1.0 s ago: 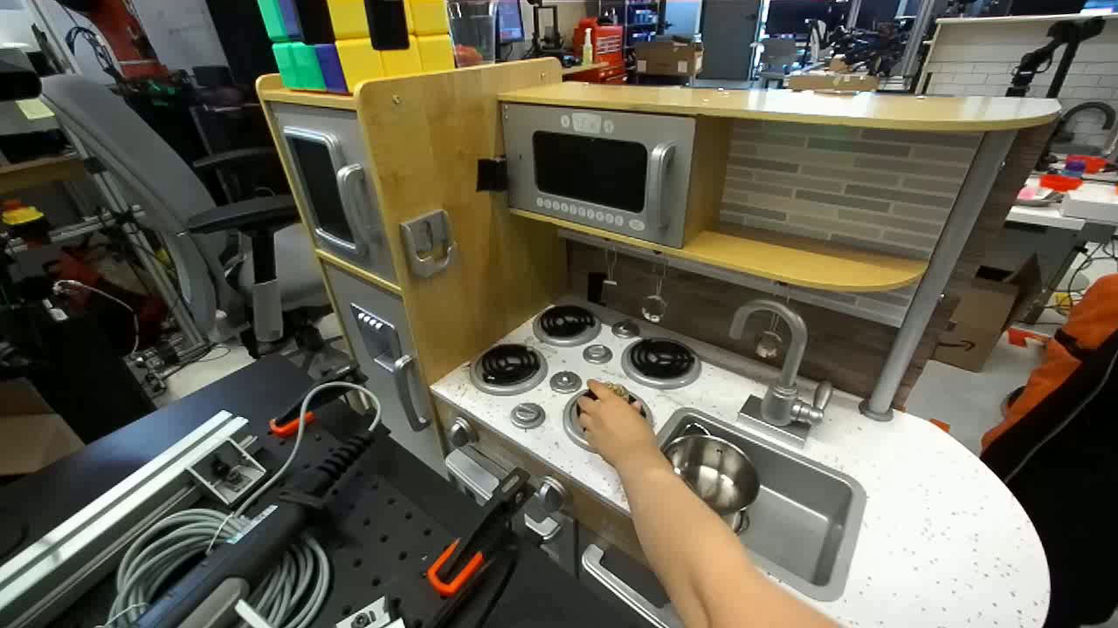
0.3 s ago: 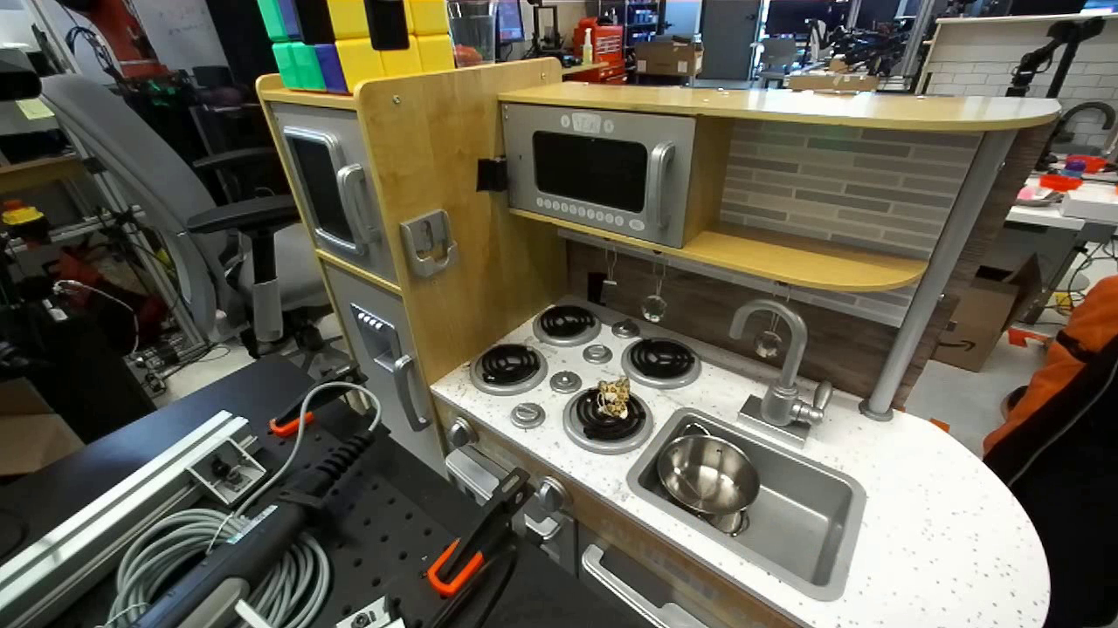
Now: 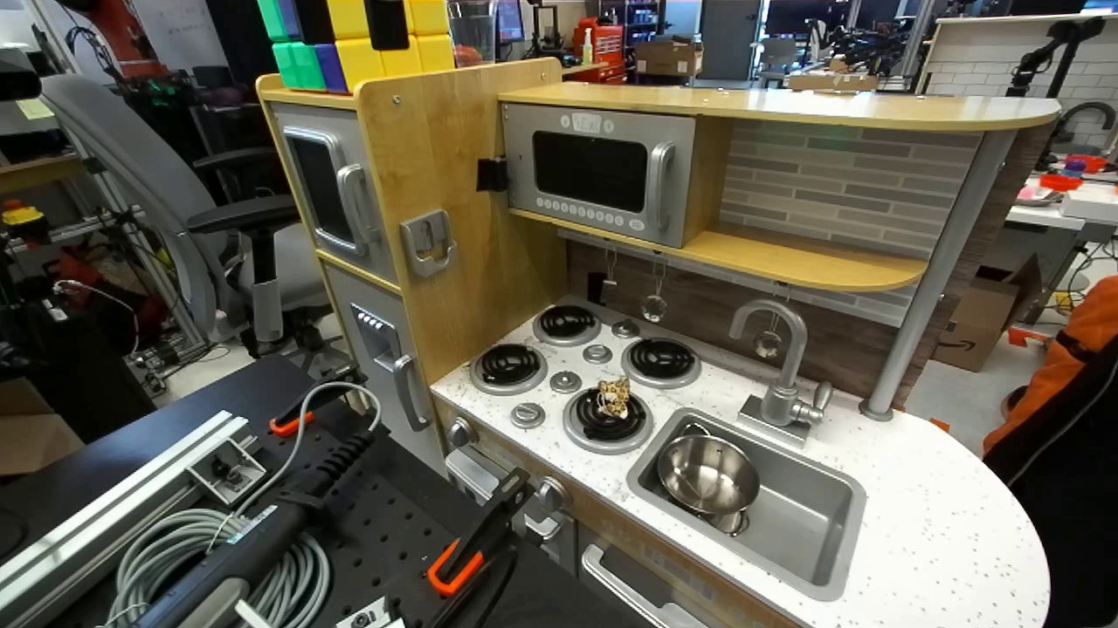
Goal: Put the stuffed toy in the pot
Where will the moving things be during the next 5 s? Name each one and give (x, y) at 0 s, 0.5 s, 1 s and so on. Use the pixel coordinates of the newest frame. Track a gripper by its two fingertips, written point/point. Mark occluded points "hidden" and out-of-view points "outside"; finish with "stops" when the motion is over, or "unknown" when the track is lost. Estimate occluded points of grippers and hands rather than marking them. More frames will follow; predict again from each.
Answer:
gripper: (389, 48)/(322, 44) (391, 47)/(326, 43) (469, 157)/(422, 138) (556, 291)/(517, 267) (644, 361)/(603, 341) (653, 357)/(612, 339) (642, 357)/(607, 331) (628, 382)/(595, 353) (622, 374)/(594, 348) (633, 400)/(604, 374) (629, 404)/(612, 388)

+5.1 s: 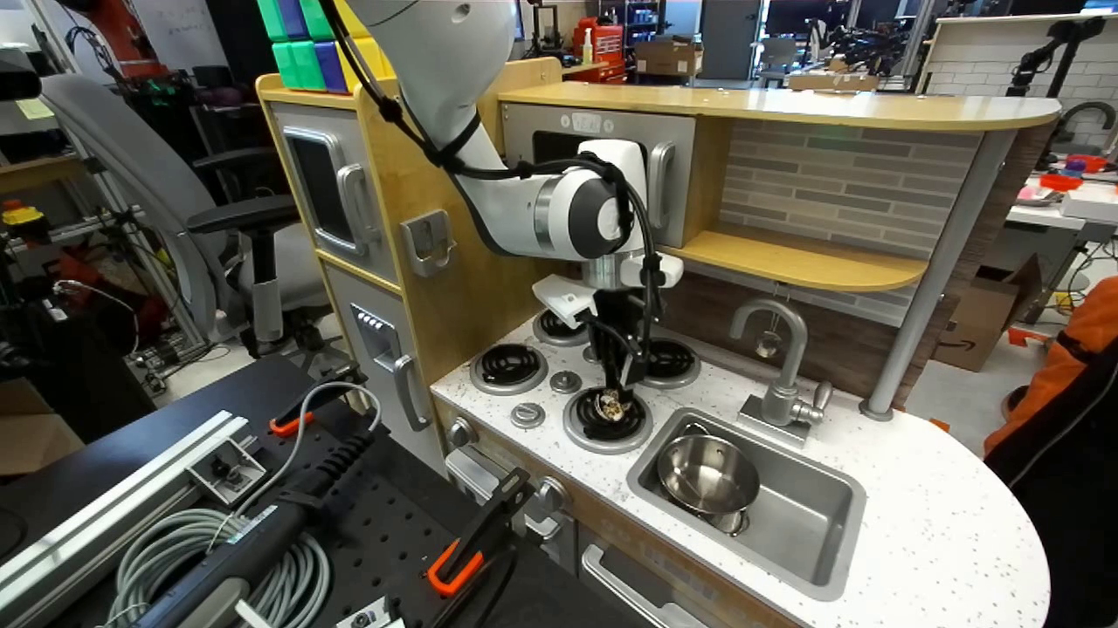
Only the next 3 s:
leopard-print stuffed toy: (611, 401) (600, 414) (636, 454) (706, 471) (730, 459) (721, 485) (717, 487)
gripper: (627, 401)/(614, 390) (605, 403)/(603, 402) (641, 440)/(640, 438) (770, 502)/(768, 498) (748, 446)/(747, 443) (717, 442)/(712, 429) (716, 403)/(692, 366)

